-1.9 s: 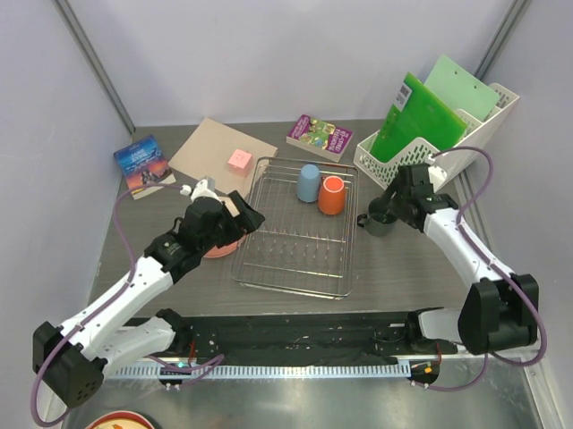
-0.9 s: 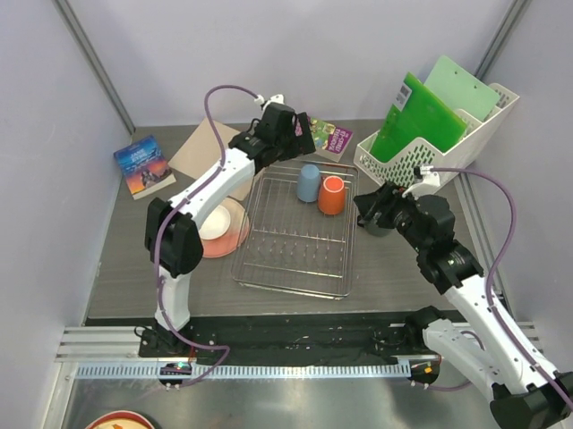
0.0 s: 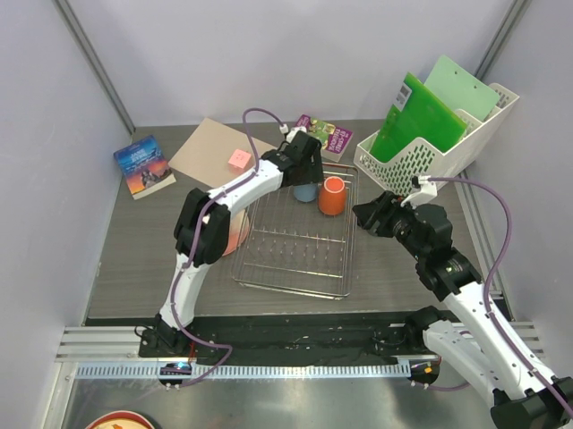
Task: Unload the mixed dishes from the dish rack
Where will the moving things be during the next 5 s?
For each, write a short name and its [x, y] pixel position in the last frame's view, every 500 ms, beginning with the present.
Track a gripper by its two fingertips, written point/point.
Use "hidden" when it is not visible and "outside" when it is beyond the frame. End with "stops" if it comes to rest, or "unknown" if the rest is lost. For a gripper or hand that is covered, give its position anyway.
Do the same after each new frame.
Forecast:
blue plastic cup: [306, 183] [297, 183] [300, 180] [307, 179] [307, 182] [308, 187] [352, 185] [392, 191] [397, 202] [390, 207] [385, 211]
robot's left gripper: [296, 182]/[319, 179] [288, 182]/[309, 180] [278, 166]/[291, 157] [304, 179]/[303, 170] [307, 184]/[303, 176] [305, 184]/[302, 175] [278, 187]/[288, 171] [257, 206]/[273, 185] [258, 207]/[273, 185] [258, 211]/[274, 190] [271, 202]/[293, 188]
robot's right gripper: [355, 207]/[374, 210] [355, 207]/[374, 211] [346, 205]/[362, 209] [334, 193]/[343, 195] [322, 181]/[330, 183] [319, 186]/[319, 186] [371, 174]/[373, 175] [406, 204]/[407, 205] [410, 208]/[412, 209] [391, 208]/[402, 212] [380, 188]/[396, 196]

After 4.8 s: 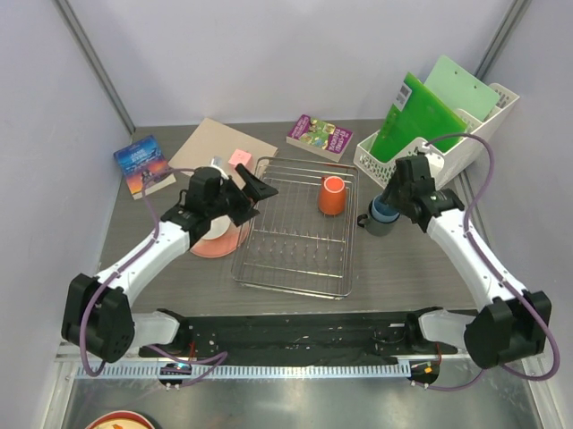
orange mug: [332, 195] [332, 195] [332, 195] [332, 195] [332, 195] [332, 195] [332, 195] [326, 198] [315, 185] [315, 157] [325, 170]
robot's left gripper: [259, 211]/[276, 191] [306, 167]/[336, 164] [316, 183]/[345, 187] [319, 181]/[349, 186] [310, 178]/[341, 181] [312, 176]/[343, 181] [318, 184]/[348, 190] [320, 190]/[341, 194] [304, 185]/[327, 189] [306, 161]/[308, 151] [325, 174]/[319, 161]
robot's right gripper: [386, 198]/[403, 206] [371, 186]/[385, 191] [363, 196]/[376, 201] [362, 199]/[374, 204] [362, 200]/[375, 204] [362, 201]/[374, 206] [362, 202]/[374, 206] [362, 202]/[374, 207] [365, 202]/[378, 206] [358, 201]/[368, 204] [351, 186]/[357, 187]

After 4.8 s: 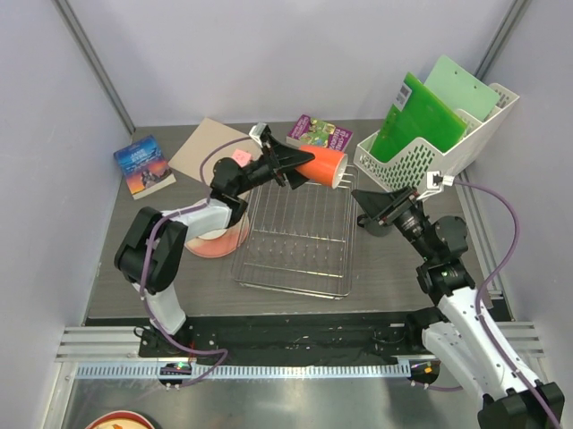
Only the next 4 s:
orange mug: [321, 165] [333, 179] [340, 178] [401, 175] [424, 204] [421, 224] [414, 233] stops
robot's left gripper: [319, 169]/[314, 156] [333, 182]/[327, 170] [334, 181]/[326, 167] [290, 164]/[296, 144] [246, 186]/[262, 161] [231, 208]/[249, 183] [225, 216]/[244, 191] [225, 219]/[245, 195] [216, 220]/[240, 199]
robot's right gripper: [354, 190]/[361, 191] [345, 177]/[348, 178] [352, 177]/[353, 177] [420, 180]/[423, 181] [444, 211]/[446, 213] [436, 233]/[438, 235] [428, 242]/[430, 244] [423, 229]/[434, 239] [411, 188]/[425, 203]

